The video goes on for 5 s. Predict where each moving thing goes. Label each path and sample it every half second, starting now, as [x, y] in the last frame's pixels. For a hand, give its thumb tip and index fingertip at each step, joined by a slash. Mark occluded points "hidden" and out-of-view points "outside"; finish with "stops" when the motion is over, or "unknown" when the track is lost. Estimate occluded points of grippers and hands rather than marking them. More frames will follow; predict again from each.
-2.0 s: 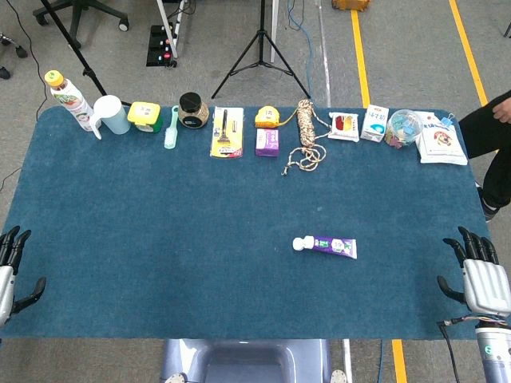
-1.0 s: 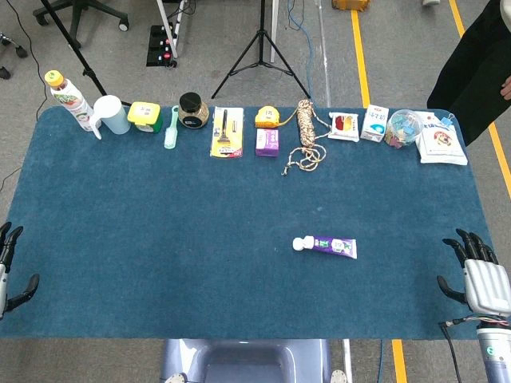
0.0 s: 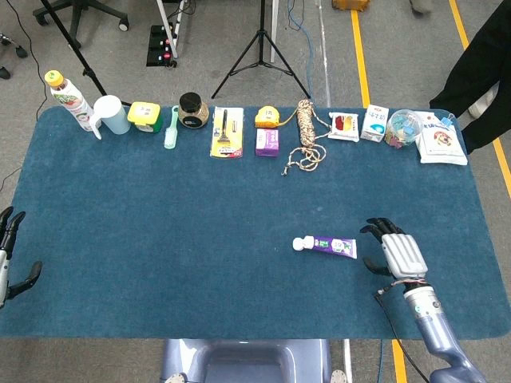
purple toothpaste tube: [327, 246] [327, 246] [327, 246] [324, 244] [323, 245] [324, 243] [331, 239] [324, 241] [318, 243] [315, 247] [307, 250]
left robot hand: [39, 263]/[24, 212] [42, 259]/[28, 210] [38, 259]/[23, 211] [27, 262]/[10, 212] [22, 263]/[5, 213] [13, 264]/[0, 216] [11, 266]/[0, 217] [31, 262]/[18, 212] [88, 259]/[88, 210] [160, 255]/[176, 211] [205, 257]/[218, 206]
right robot hand: [365, 259]/[360, 231] [341, 257]/[336, 235] [334, 255]/[329, 232] [326, 254]/[322, 234] [320, 254]/[317, 235] [320, 251]/[319, 234] [329, 247]/[331, 228] [321, 248]/[322, 230] [314, 251]/[316, 232] [310, 254]/[316, 235] [303, 258]/[309, 237]

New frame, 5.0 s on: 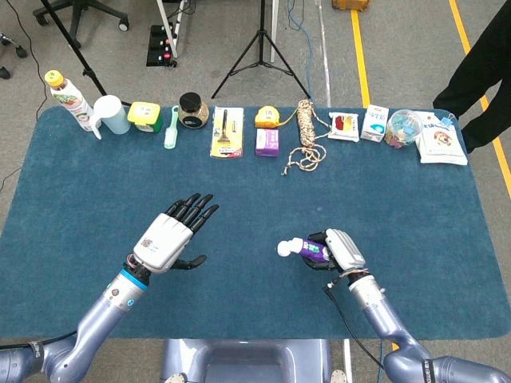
purple toothpaste tube: [307, 250] [301, 249] [293, 250] [288, 253] [289, 255] [290, 256] [289, 257] [284, 256] [279, 255] stops
left robot hand: [205, 257]/[218, 206] [228, 258]/[243, 210] [251, 260]/[268, 214] [264, 254]/[279, 210] [266, 249]/[280, 202] [271, 243]/[285, 200] [275, 248]/[277, 198] [285, 245]/[289, 208] [294, 239]/[301, 207] [299, 235]/[306, 205] [302, 233]/[308, 203]
right robot hand: [303, 258]/[309, 237] [296, 257]/[303, 237] [288, 258]/[294, 238] [284, 261]/[290, 241] [284, 263]/[289, 245] [283, 265]/[289, 247] [281, 266]/[288, 247] [274, 264]/[283, 245] [268, 263]/[279, 244] [267, 261]/[277, 242] [269, 259]/[278, 241]

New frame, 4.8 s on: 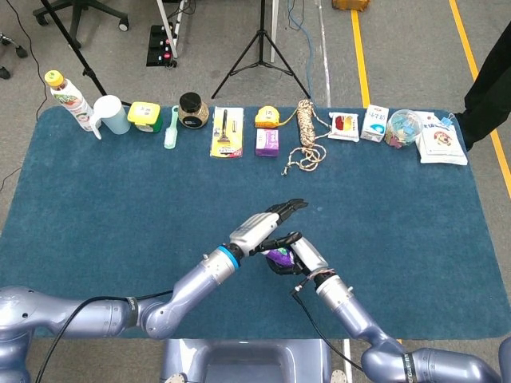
purple toothpaste tube: [277, 253] [279, 252] [284, 249] [288, 247] [307, 255] [313, 257] [300, 252] [296, 245] stops
left robot hand: [301, 234]/[307, 203] [303, 233]/[309, 203] [299, 230]/[305, 198] [290, 225]/[295, 190] [234, 219]/[237, 178] [213, 227]/[214, 183] [207, 228]/[208, 183] [199, 228]/[196, 182] [147, 237]/[131, 188] [93, 251]/[63, 199] [70, 276]/[38, 225]
right robot hand: [267, 259]/[277, 242] [271, 258]/[279, 240] [275, 255]/[282, 237] [282, 254]/[287, 237] [305, 263]/[302, 241] [309, 265]/[303, 222] [312, 261]/[305, 208] [327, 249]/[324, 194] [362, 248]/[363, 207] [398, 254]/[402, 229] [418, 272]/[423, 250]

